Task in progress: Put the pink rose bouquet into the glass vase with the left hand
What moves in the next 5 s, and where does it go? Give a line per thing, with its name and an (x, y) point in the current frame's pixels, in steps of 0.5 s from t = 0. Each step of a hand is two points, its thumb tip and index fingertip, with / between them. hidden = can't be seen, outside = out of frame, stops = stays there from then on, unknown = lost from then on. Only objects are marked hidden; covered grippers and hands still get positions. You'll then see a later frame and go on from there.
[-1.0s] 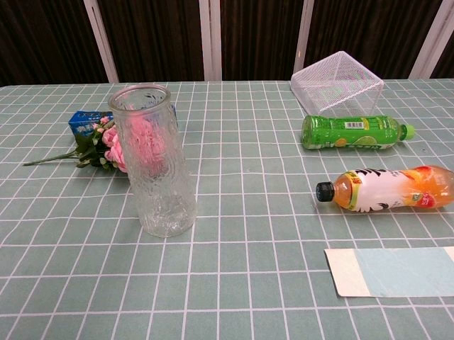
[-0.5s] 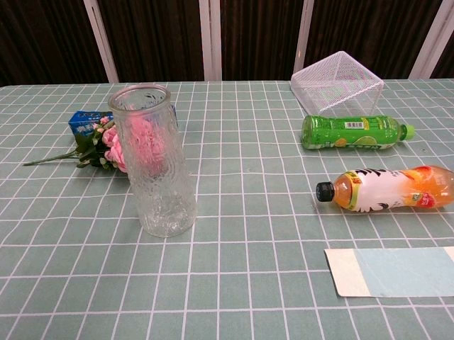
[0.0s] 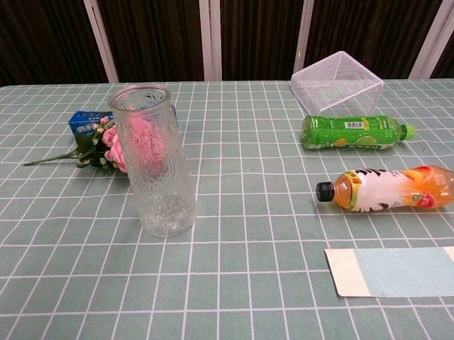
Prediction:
pink rose bouquet: (113, 147) (113, 147) (113, 147) (113, 147) (113, 147) (114, 149) (116, 146) (104, 97) (76, 33) (70, 15) (102, 12)
left robot hand: outside outside (35, 152)/(63, 103) (94, 169)/(118, 122) (113, 171)/(135, 129) (109, 178)/(126, 142) (116, 168)/(125, 141) (100, 116)/(110, 89) (77, 58)/(91, 31) outside outside

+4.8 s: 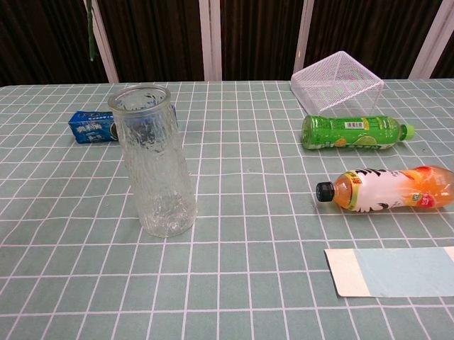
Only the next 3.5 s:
pink rose bouquet: (89, 11) (121, 13) (145, 20) (147, 35) (133, 49) (116, 54) (106, 54) (105, 57)
left robot hand: outside outside outside outside (166, 57)/(146, 40) (136, 85)/(118, 57) (91, 84)/(77, 48) outside

